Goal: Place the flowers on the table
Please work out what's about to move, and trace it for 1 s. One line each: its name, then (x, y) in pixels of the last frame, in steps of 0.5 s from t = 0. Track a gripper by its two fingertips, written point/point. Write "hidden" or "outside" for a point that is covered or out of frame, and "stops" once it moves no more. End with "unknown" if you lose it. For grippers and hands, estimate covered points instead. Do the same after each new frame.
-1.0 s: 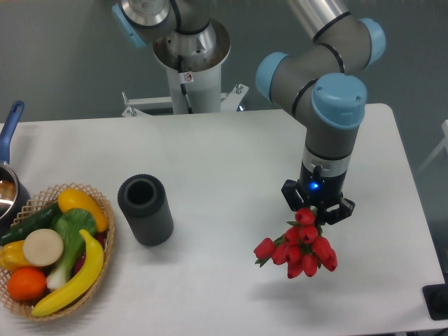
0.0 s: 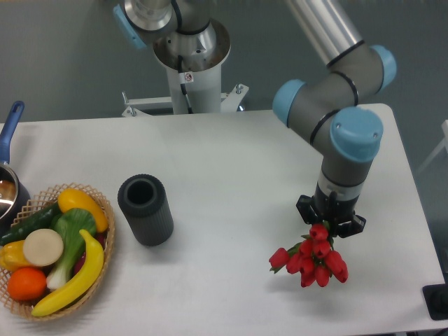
red tulip bouquet: (313, 258) (308, 259) (304, 267)
robot gripper: (323, 230)/(335, 234) (318, 234)/(330, 237) (295, 227)/(337, 245)

